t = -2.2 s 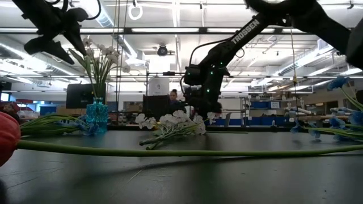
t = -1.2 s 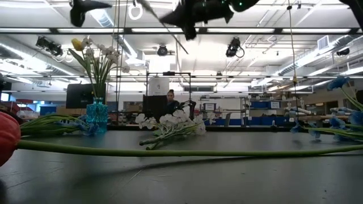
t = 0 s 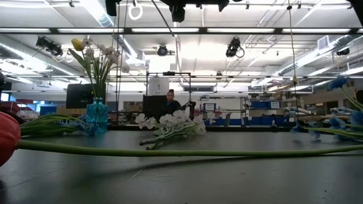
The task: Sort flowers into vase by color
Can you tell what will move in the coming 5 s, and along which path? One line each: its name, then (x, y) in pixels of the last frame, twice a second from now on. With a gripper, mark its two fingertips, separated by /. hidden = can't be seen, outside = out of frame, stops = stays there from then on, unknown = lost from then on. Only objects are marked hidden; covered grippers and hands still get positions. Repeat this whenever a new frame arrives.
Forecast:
yellow tulip: (152, 1) (133, 16) (115, 30) (100, 40) (99, 39) (99, 50) (98, 64) (98, 73) (98, 76) stops
left gripper: (145, 0)/(145, 0) (129, 14)/(130, 13) (114, 28)/(115, 26) (102, 37)/(103, 34) (101, 36)/(102, 34) (99, 48)/(101, 46) (99, 57)/(105, 54) (91, 57)/(101, 55) (74, 52)/(83, 49) (74, 56)/(80, 46) (95, 63)/(100, 51)
right gripper: (155, 0)/(157, 0) (157, 10)/(159, 12) (159, 19)/(161, 24) (162, 27)/(163, 34) (165, 29)/(166, 35) (167, 31)/(168, 38) (169, 36)/(171, 43) (171, 39)/(173, 46) (171, 41)/(173, 48) (172, 49)/(176, 56) (176, 69)/(184, 76)

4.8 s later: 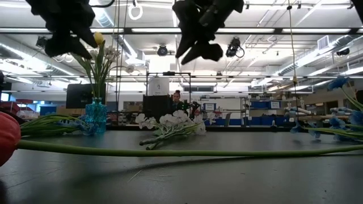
white flower bunch: (173, 128) (173, 128) (173, 128) (172, 128) (170, 125) (160, 92) (148, 34) (147, 23) (150, 20) (136, 23) (103, 29)
left gripper: (92, 58)/(97, 47) (100, 70)/(104, 56) (100, 79)/(104, 66) (95, 85)/(98, 72) (91, 89)/(94, 76) (103, 76)/(104, 62) (130, 43)/(128, 28) (144, 24)/(145, 10) (153, 23)/(154, 12) (140, 26)/(140, 22) (105, 34)/(105, 32)
right gripper: (176, 57)/(181, 64) (177, 87)/(188, 93) (177, 106)/(197, 119) (172, 122)/(191, 131) (170, 129)/(181, 132) (163, 94)/(166, 95) (146, 28)/(148, 31) (144, 7)/(145, 10) (147, 5)/(148, 8) (151, 3)/(152, 10) (159, 2)/(159, 13)

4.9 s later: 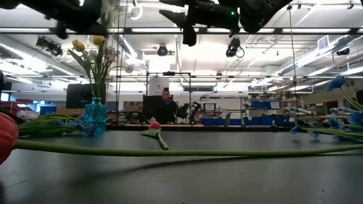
white flower bunch: (105, 28) (93, 31) (94, 36) (92, 42) (91, 49) (91, 54) (93, 57) (96, 61) (96, 66) stops
left gripper: (108, 35)/(108, 32) (94, 32)/(94, 29) (94, 39)/(94, 36) (93, 44)/(93, 41) (92, 49)/(92, 46) (91, 53)/(92, 50) (93, 55)/(94, 53) (95, 62)/(97, 59) (74, 70)/(84, 64) (54, 80)/(64, 72) (65, 81)/(75, 72)
right gripper: (159, 0)/(159, 11) (159, 9)/(160, 18) (163, 12)/(164, 22) (164, 13)/(165, 22) (166, 14)/(166, 23) (166, 18)/(166, 27) (166, 24)/(167, 34) (168, 42)/(169, 52) (168, 81)/(175, 89) (157, 119)/(171, 122) (154, 126)/(166, 129)

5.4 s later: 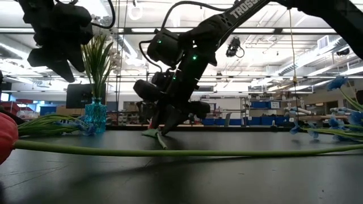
red tulip with leaf: (156, 134) (184, 135) (164, 52) (161, 8) (162, 2) hidden hidden hidden hidden hidden hidden
left gripper: (74, 82)/(83, 71) (79, 80)/(86, 70) (116, 47)/(122, 30) (144, 8)/(145, 4) (152, 0)/(152, 0) outside outside outside outside outside outside
right gripper: (151, 131)/(163, 134) (157, 131)/(161, 132) (150, 36)/(153, 38) outside outside outside outside outside outside outside outside

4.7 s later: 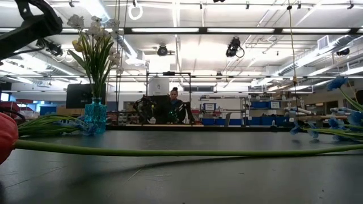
blue flower bunch: (347, 122) (347, 122) (347, 122) (347, 122) (347, 122) (347, 122) (347, 122) (330, 120) (261, 66) (224, 38) (198, 20)
left gripper: outside outside outside outside outside outside outside (136, 4)/(134, 0) (140, 4)/(138, 0) (150, 3)/(148, 0) (161, 2)/(159, 0)
right gripper: outside outside outside (200, 14)/(209, 27) (251, 56)/(268, 65) (334, 103)/(340, 108) (362, 134)/(362, 137) (358, 133)/(362, 135) (271, 72)/(275, 74) (226, 40)/(229, 42) (196, 20)/(198, 21)

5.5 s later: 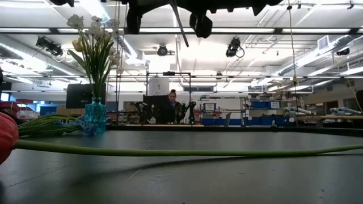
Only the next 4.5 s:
right gripper: (167, 0)/(168, 0) (171, 0)/(172, 2) (176, 0)/(177, 4) (178, 0)/(178, 6) (180, 0)/(180, 6) (182, 0)/(182, 3) (184, 0)/(184, 1) stops

